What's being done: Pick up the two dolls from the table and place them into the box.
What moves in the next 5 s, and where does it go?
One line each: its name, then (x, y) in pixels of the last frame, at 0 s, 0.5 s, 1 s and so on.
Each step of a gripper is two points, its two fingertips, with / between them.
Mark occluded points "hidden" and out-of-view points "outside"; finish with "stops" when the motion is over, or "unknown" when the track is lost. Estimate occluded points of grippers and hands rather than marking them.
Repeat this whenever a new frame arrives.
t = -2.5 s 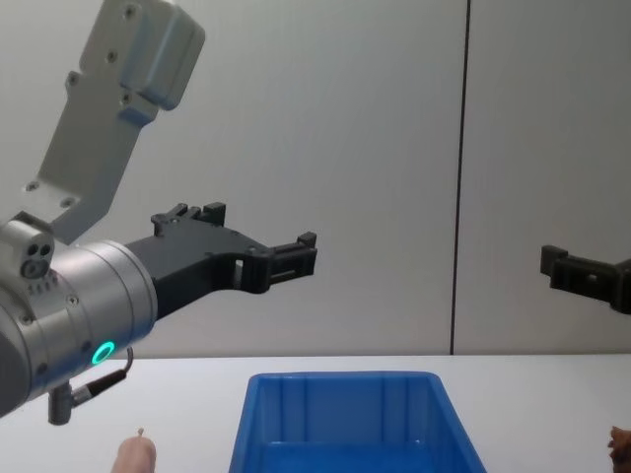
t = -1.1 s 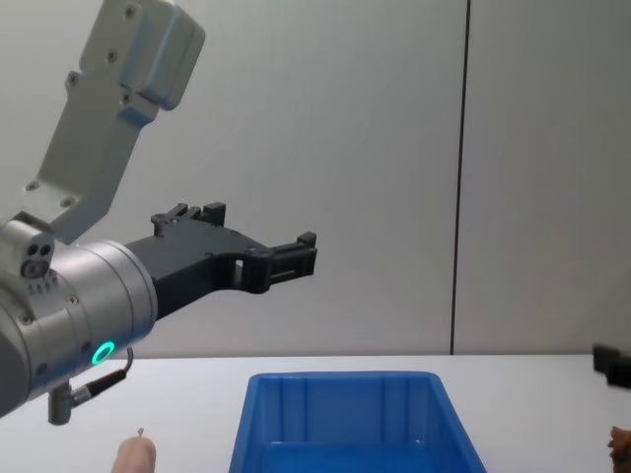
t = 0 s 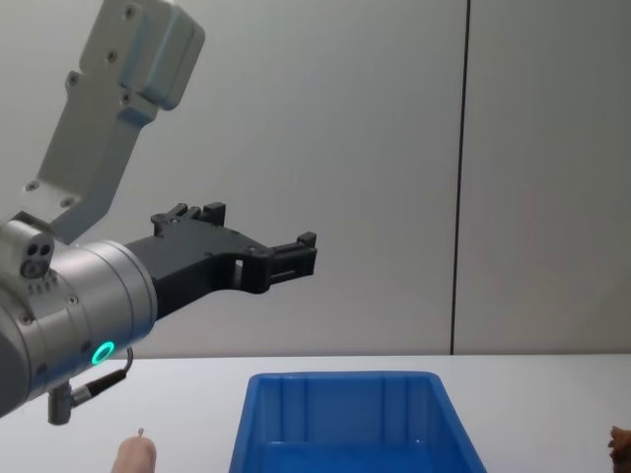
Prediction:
brown toy lion: (622, 453) (622, 453) (617, 434) (580, 371) (493, 344) (380, 389) hidden hidden hidden hidden hidden
right gripper: outside outside outside (583, 410)/(609, 397) (495, 360)/(532, 346) (392, 360)/(424, 340) (356, 370)/(418, 339) (423, 386)/(493, 354) (491, 433)/(559, 401) (524, 471)/(590, 450) (532, 471)/(595, 471)

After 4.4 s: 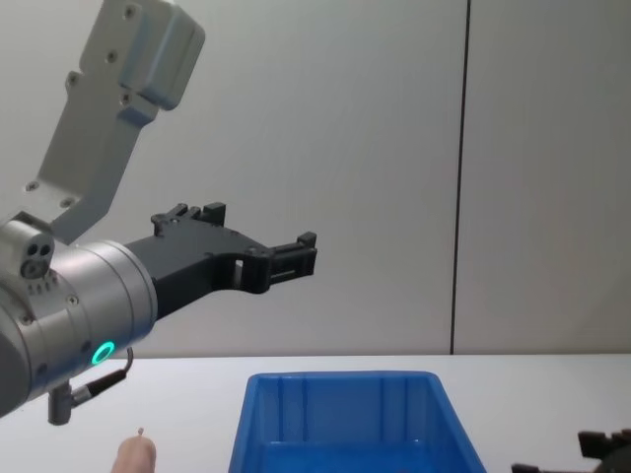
blue toy duck: hidden hidden hidden (549, 463) (515, 410) (452, 351) hidden hidden hidden hidden hidden
left gripper: (216, 211)/(309, 240) (216, 211)/(309, 240) (216, 211)/(309, 240) (216, 211)/(309, 240) (216, 211)/(309, 240) (216, 211)/(309, 240) (216, 211)/(309, 240) (209, 216)/(303, 246) (177, 244)/(273, 271) (145, 271)/(244, 296) (119, 320)/(217, 342)
right gripper: (522, 471)/(589, 444) (532, 471)/(595, 471) outside outside (498, 412)/(535, 399) (434, 355)/(477, 341) (423, 368)/(478, 346) (421, 379)/(488, 351) (463, 383)/(529, 357) (505, 387)/(571, 362) (523, 388)/(588, 365)

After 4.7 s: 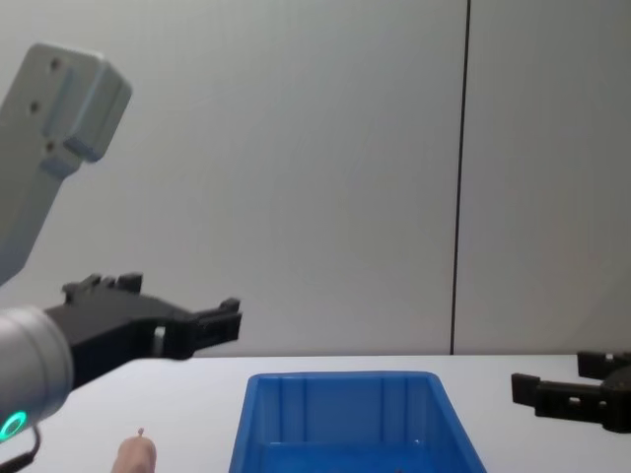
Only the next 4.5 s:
pink toy pig: (134, 459) (134, 459) (134, 459) (135, 458) (138, 451) (141, 445) (167, 367) (246, 290) (383, 452) (382, 458)
left gripper: (132, 282)/(232, 306) (111, 346)/(207, 366) (90, 410)/(183, 425) (76, 460)/(162, 471) (91, 457)/(156, 469) (106, 453)/(149, 466) (133, 373)/(174, 385) (213, 296)/(250, 310) (266, 286)/(330, 310) (252, 259)/(336, 294)

